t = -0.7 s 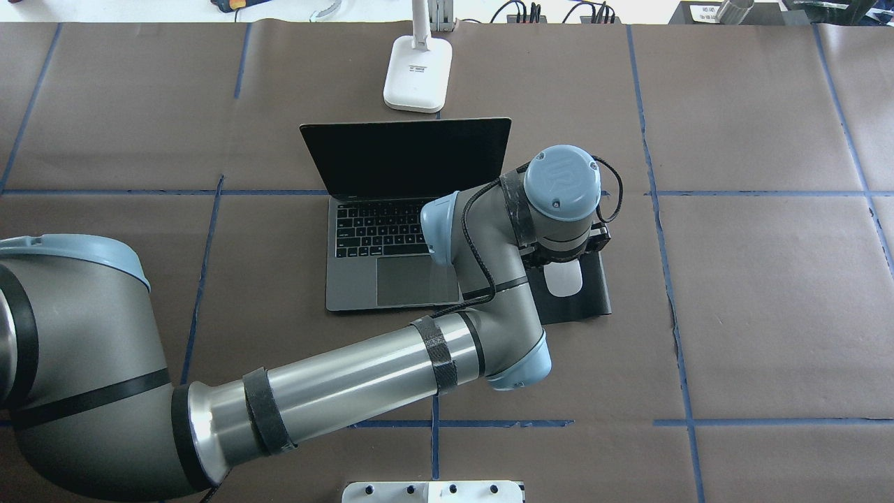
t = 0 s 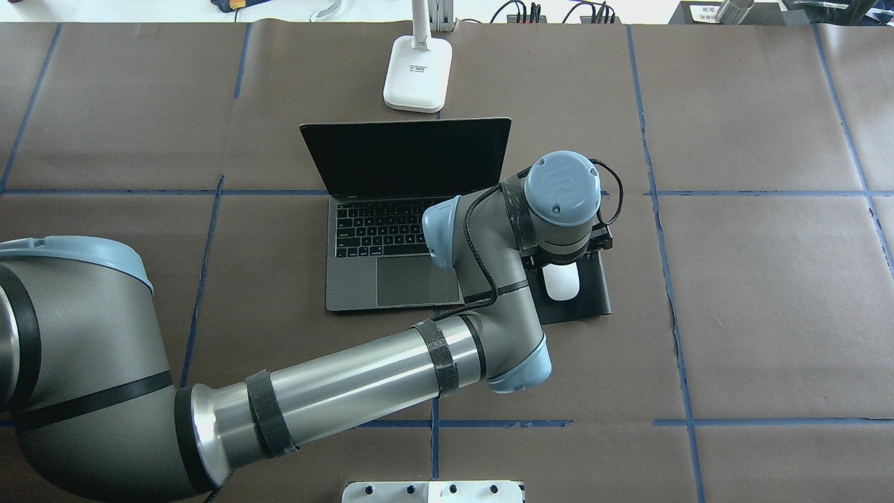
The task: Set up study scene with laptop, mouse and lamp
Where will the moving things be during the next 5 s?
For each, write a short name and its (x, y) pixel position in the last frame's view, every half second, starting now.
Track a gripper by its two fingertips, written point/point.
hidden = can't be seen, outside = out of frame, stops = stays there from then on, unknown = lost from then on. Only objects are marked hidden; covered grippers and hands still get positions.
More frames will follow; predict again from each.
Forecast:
robot's left gripper: (537, 267)/(588, 253) (525, 251)/(577, 234) (402, 249)/(459, 235) (226, 248)/(287, 249) (32, 214)/(92, 225) outside outside outside outside stops

